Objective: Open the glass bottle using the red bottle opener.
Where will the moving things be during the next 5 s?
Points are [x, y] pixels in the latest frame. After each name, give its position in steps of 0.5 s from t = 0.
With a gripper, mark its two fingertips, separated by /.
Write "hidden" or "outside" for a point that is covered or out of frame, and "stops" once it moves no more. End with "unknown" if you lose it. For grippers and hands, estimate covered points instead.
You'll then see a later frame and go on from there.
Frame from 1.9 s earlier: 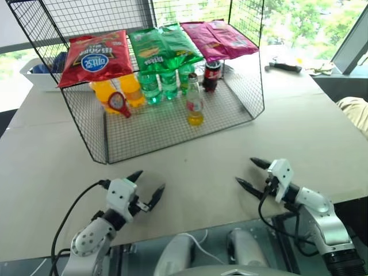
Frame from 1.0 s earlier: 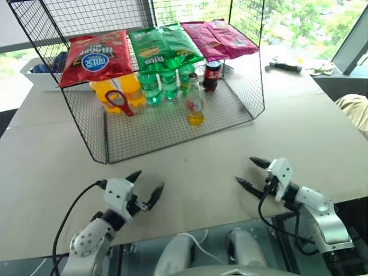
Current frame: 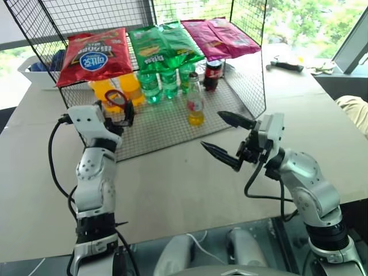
red bottle opener: [119, 102] [120, 103] [120, 103] [122, 102] [123, 101] [133, 103] [168, 131] [192, 155] [197, 162] [199, 163] [201, 166]
left gripper: [99, 101]/[130, 99] [99, 95]/[130, 93] [106, 96]/[129, 94] [120, 101]/[127, 100] [126, 99]/[131, 99] [137, 100]/[141, 102] [173, 131]/[176, 133] [198, 156]/[200, 157] [205, 162]/[207, 164] [207, 164]/[209, 166] [209, 167]/[211, 169]
right gripper: [201, 142]/[217, 113] [197, 139]/[215, 109] [195, 138]/[213, 109] [195, 137]/[213, 108] [195, 137]/[212, 107] [196, 139]/[214, 110] [201, 173]/[213, 151] [194, 195]/[202, 176] [194, 190]/[197, 184] [196, 191]/[197, 188] [195, 194]/[196, 189]

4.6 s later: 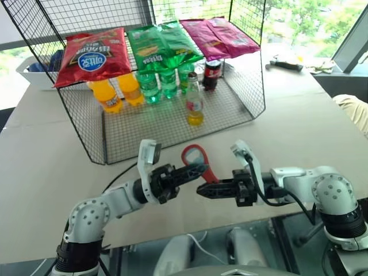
red bottle opener: [199, 163] [202, 166] [205, 169] [206, 171] [208, 171] [208, 172] [206, 170] [208, 167] [223, 146] [248, 105] [243, 93]
left gripper: [207, 164]/[209, 166] [209, 168]/[212, 170] [212, 171]/[214, 173] [213, 173]/[215, 175] [215, 174]/[217, 177] [214, 175]/[217, 178] [214, 171]/[216, 174] [209, 165]/[212, 167] [187, 128]/[195, 131] [170, 93]/[192, 100] [185, 88]/[208, 100]
right gripper: [196, 192]/[198, 189] [194, 195]/[196, 190] [192, 197]/[194, 191] [194, 198]/[195, 192] [196, 199]/[197, 193] [198, 201]/[199, 195] [199, 200]/[201, 194] [201, 192]/[202, 190] [213, 163]/[215, 161] [235, 118]/[238, 116] [232, 104]/[236, 101]

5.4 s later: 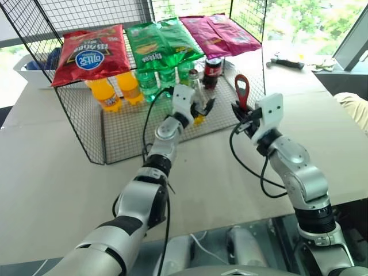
red bottle opener: [242, 93] [241, 93] [240, 90] [239, 88] [236, 88] [233, 90] [231, 92] [228, 93] [221, 96] [211, 102] [209, 103]
glass bottle with yellow drink: [195, 100] [191, 106] [186, 128] [186, 137] stops
red metal bottle cap: [193, 72] [188, 78] [183, 99] [183, 113] [182, 115] stops
left gripper: [191, 86]/[215, 98] [184, 93]/[209, 102] [181, 118]/[206, 125] [180, 119]/[208, 133] [178, 114]/[205, 130] [178, 113]/[207, 128] [180, 112]/[207, 128] [184, 110]/[202, 122] [187, 110]/[198, 118] [178, 117]/[198, 129] [175, 116]/[197, 128]
right gripper: [231, 104]/[236, 101] [230, 104]/[234, 101] [229, 101]/[234, 98] [228, 98]/[233, 95] [226, 99]/[230, 96] [223, 100]/[228, 98] [221, 102]/[226, 99] [219, 103]/[223, 100] [214, 106]/[218, 103] [205, 112]/[209, 109] [204, 113]/[208, 110]

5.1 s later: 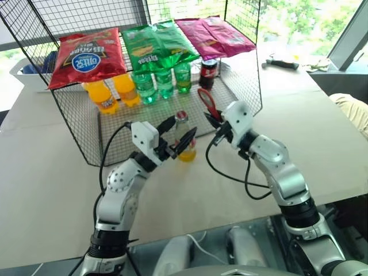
red bottle opener: [209, 103] [209, 105] [209, 105] [209, 105] [209, 105] [200, 108] [195, 112] [190, 115] [188, 116] [187, 114] [186, 108]
left gripper: [175, 116]/[197, 127] [175, 112]/[197, 124] [178, 113]/[201, 126] [178, 113]/[202, 126] [180, 112]/[198, 120] stops
right gripper: [204, 113]/[208, 110] [204, 114]/[208, 111] [204, 114]/[208, 111] [204, 113]/[208, 111] [204, 114]/[208, 111] [198, 115]/[203, 111] [195, 113]/[198, 109] [192, 111]/[194, 106] [190, 109]/[191, 104] [189, 104]/[191, 99] [188, 94]/[190, 89]

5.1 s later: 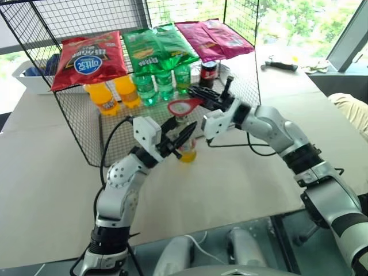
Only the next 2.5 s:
red bottle opener: [185, 106] [191, 96] [196, 92] [203, 93] [217, 106] [241, 143]
red metal bottle cap: [180, 109] [104, 202] hidden hidden hidden hidden
left gripper: [179, 115]/[197, 121] [179, 114]/[198, 121] [178, 115]/[201, 125] [177, 117]/[203, 134] [172, 132]/[195, 148] [154, 162]/[175, 176]
right gripper: [187, 91]/[189, 87] [194, 86]/[196, 82] [199, 87]/[202, 83] [203, 93]/[206, 90] [213, 114]/[218, 111] [225, 161]/[237, 151]

